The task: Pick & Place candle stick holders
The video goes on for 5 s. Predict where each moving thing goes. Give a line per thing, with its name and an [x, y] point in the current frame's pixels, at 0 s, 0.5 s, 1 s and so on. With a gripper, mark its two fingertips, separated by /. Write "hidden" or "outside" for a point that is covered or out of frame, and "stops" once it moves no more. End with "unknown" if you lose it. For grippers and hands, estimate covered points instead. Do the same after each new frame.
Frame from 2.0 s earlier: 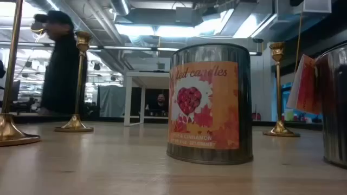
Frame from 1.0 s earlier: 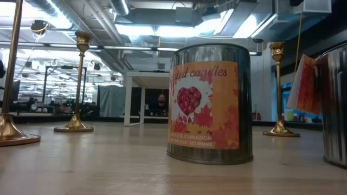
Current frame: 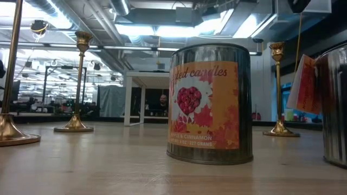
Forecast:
robot's right gripper: outside outside [277, 33]/[277, 33] [273, 6]/[267, 19] [272, 30]/[268, 41] [273, 30]/[265, 46] [278, 47]/[270, 59] [289, 54]/[279, 67] [282, 76]/[274, 83] [278, 79]/[275, 82] [272, 75]/[271, 76]

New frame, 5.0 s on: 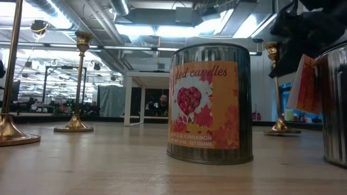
brass candlestick holder: [278, 89] [265, 62] [247, 22] [226, 29] [213, 45] [212, 55] [212, 55] [212, 56] [211, 56] [208, 56] [208, 56]
robot's right gripper: [272, 75]/[271, 76] [262, 52]/[261, 53] outside/[252, 0] [228, 4]/[228, 5] [213, 35]/[213, 35] [212, 52]/[212, 52] [212, 52]/[213, 53] [213, 53]/[213, 53] [211, 52]/[211, 52] [207, 56]/[207, 56] [207, 55]/[209, 57]

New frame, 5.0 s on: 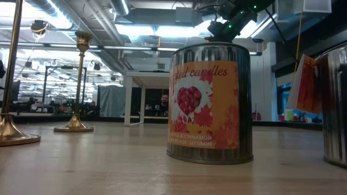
brass candlestick holder: [78, 82] [78, 82] [78, 82] [78, 82] [78, 82] [78, 82] [78, 82] [78, 82] [77, 82] [77, 82] [100, 56]
robot's left gripper: outside outside outside outside outside outside [74, 19]/[68, 11] [55, 72]/[49, 66] [84, 71]/[80, 65] [86, 73]/[85, 72] [103, 49]/[103, 48]
robot's right gripper: [207, 55]/[209, 57] [213, 50]/[218, 54] [230, 42]/[234, 49] [232, 41]/[233, 53] [212, 14]/[210, 34] [208, 6]/[207, 29] [220, 4]/[215, 29] [225, 18]/[219, 39] [225, 17]/[217, 37] [225, 17]/[216, 37] [207, 12]/[202, 27]

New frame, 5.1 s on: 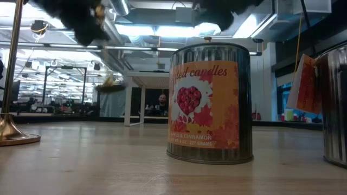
brass candlestick holder: [106, 50] [136, 31] [155, 33] [159, 35] [163, 37] [167, 34] [181, 25] [202, 30] [211, 44] [211, 53] [210, 52]
robot's left gripper: [110, 37]/[110, 37] [131, 10]/[131, 10] [151, 11]/[151, 10] [158, 9]/[158, 8] [156, 13]/[156, 12] [155, 9]/[155, 4] outside [117, 3]/outside [111, 3]/[110, 2] stops
robot's right gripper: [200, 3]/[195, 18] outside/[165, 9] [144, 6]/[147, 17] [147, 18]/[148, 20] [149, 23]/[149, 23] [150, 20]/[151, 21] [171, 12]/[171, 13] [197, 27]/[197, 27] [209, 50]/[209, 50] [210, 58]/[210, 58] [205, 57]/[208, 58]

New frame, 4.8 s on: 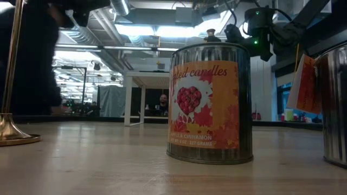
brass candlestick holder: [12, 66] [12, 66] [12, 66] [12, 66] [12, 66] [12, 66] [12, 66] [36, 55] [102, 30] [162, 23] [186, 30]
robot's left gripper: [111, 3]/[110, 1] [111, 3]/[110, 1] outside outside outside [12, 12]/outside [35, 16]/outside [27, 10]/[23, 7] outside outside outside
robot's right gripper: [206, 57]/[208, 58] [203, 56]/[207, 58] [206, 55]/[217, 59] [219, 54]/[228, 61] [218, 44]/[224, 54] [218, 43]/[224, 54] [217, 40]/[223, 51] [217, 40]/[223, 52] [212, 19]/[212, 36] outside/[190, 5] outside/[176, 9]

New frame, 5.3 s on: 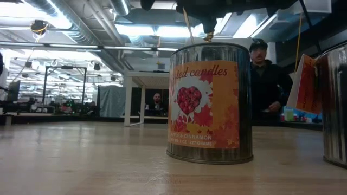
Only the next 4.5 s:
brass candlestick holder: [190, 33] [191, 33] [204, 22] [212, 27] [215, 36] [217, 39] stops
robot's left gripper: outside outside outside outside outside outside outside outside outside [128, 2]/outside
robot's right gripper: [177, 1]/[177, 7] [178, 4]/[178, 5] [196, 3]/[196, 4] [205, 20]/[205, 20] [213, 39]/[213, 39] [214, 43]/[215, 43] [212, 45]/[214, 46] [210, 44]/[219, 50] [223, 45]/[231, 54] [235, 43]/[236, 58]

